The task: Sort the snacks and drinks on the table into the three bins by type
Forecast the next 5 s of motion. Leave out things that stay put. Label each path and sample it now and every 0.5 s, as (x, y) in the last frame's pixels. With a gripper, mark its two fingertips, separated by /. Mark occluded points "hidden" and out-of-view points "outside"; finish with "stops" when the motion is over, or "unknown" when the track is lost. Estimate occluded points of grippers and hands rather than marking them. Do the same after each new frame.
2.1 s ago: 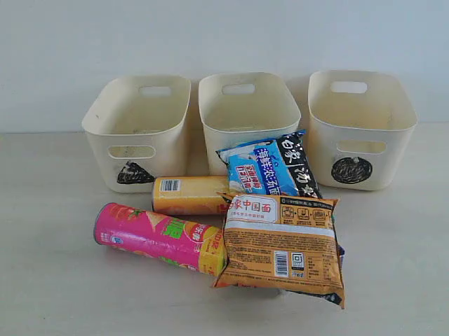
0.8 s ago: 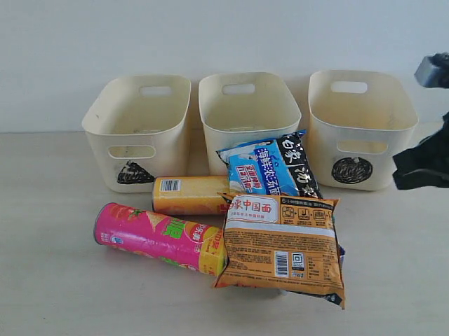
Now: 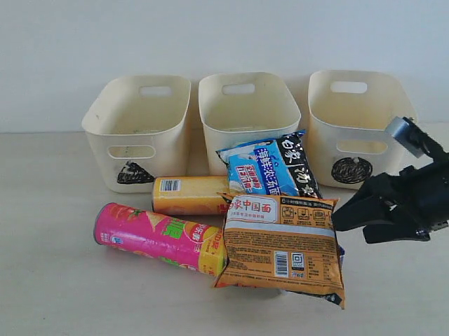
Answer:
orange noodle packet: (280, 245) (280, 245) (278, 246) (290, 229) (312, 156) (351, 63) (379, 50) (367, 87) (361, 118) (360, 123) (360, 123)
robot's right gripper: (335, 224)/(363, 236) (298, 235)/(329, 240) (285, 233)/(306, 240) (289, 214)/(299, 219) (328, 152)/(336, 159) (362, 15)/(373, 24) (397, 46)/(412, 49) (358, 60)/(372, 61) (348, 67)/(383, 70) (342, 20)/(379, 22) (348, 44)/(377, 42)

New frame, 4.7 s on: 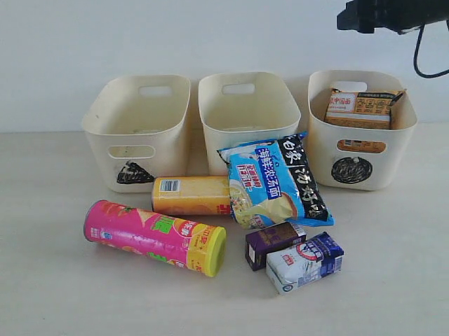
blue noodle packet: (273, 182) (273, 182) (273, 182) (273, 182) (273, 182) (273, 183) (273, 182) (317, 108) (360, 39) (365, 42) (364, 72)
robot's right gripper: (341, 22)/(372, 21) (348, 70)/(377, 69) (335, 151)/(374, 153) (306, 171)/(340, 180) (287, 176)/(316, 185) (265, 182)/(293, 189) (269, 184)/(277, 185) (282, 134)/(290, 135) (376, 23)/(391, 21) (351, 43)/(363, 41) (340, 77)/(359, 73)

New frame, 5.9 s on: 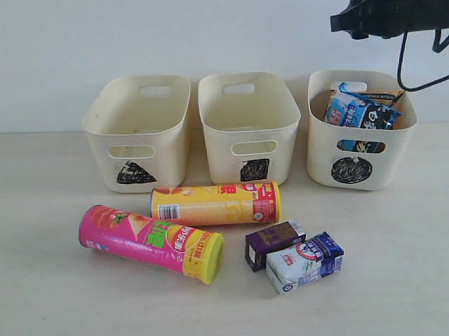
white and blue milk carton: (305, 262) (305, 262) (305, 262) (305, 262) (305, 262) (305, 262) (305, 262) (314, 257) (326, 227) (297, 120) (259, 79)
robot's right gripper: (339, 21)/(364, 15) (337, 97)/(337, 97) (336, 169)/(337, 161) (341, 228)/(332, 195) (364, 269)/(349, 230) (335, 271)/(312, 230) (330, 279)/(311, 240) (336, 272)/(320, 245) (364, 245)/(346, 216) (315, 152)/(326, 127) (262, 101)/(279, 85)

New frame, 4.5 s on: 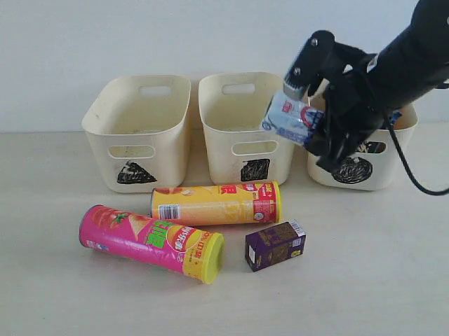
white and blue milk carton: (297, 120) (259, 79) (239, 77) (242, 121) (246, 144) stops
robot's right gripper: (315, 152)/(326, 127) (262, 101)/(279, 85) (243, 100)/(259, 86) (238, 111)/(262, 91) (243, 89)/(267, 67) (282, 139)/(299, 114) (301, 210)/(297, 178) (282, 256)/(260, 217) (280, 255)/(259, 218) (282, 266)/(261, 231) (278, 249)/(269, 236)

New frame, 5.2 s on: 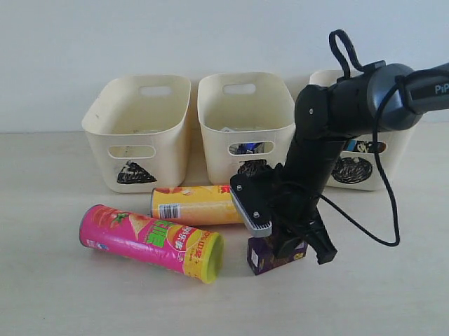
purple drink carton: (277, 250) (259, 155) (242, 62) (258, 57) (255, 90) (261, 105) (267, 120) (270, 129) stops
robot's right gripper: (280, 252)/(271, 238) (283, 204)/(276, 188) (244, 68)/(252, 53) (254, 64)/(266, 57) (248, 94)/(262, 88) (246, 84)/(270, 72) (337, 108)/(337, 108) (400, 91)/(400, 91) (405, 111)/(405, 111) outside outside

